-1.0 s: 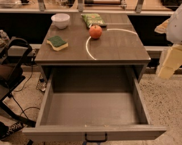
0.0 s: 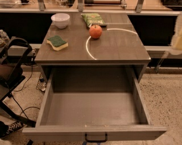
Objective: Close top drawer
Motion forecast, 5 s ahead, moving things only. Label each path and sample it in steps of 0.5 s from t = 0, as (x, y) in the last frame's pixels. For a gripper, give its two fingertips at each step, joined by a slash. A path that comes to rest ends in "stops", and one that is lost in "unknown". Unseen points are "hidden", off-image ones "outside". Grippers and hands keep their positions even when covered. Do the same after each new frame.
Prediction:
white robot gripper with yellow fingers: (180, 18)/(175, 53) outside outside outside outside outside outside outside outside outside (131, 133)/(133, 140)

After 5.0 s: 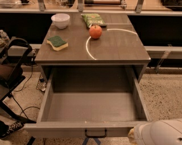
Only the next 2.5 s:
grey drawer with black handle: (94, 100) (94, 94) (94, 91) (93, 84) (93, 83) (93, 73)
white robot gripper with yellow fingers: (131, 133)/(133, 140) (120, 121)/(122, 129) (115, 116)/(117, 124) (114, 111)/(117, 120) (113, 105)/(115, 114) (111, 102)/(114, 110)

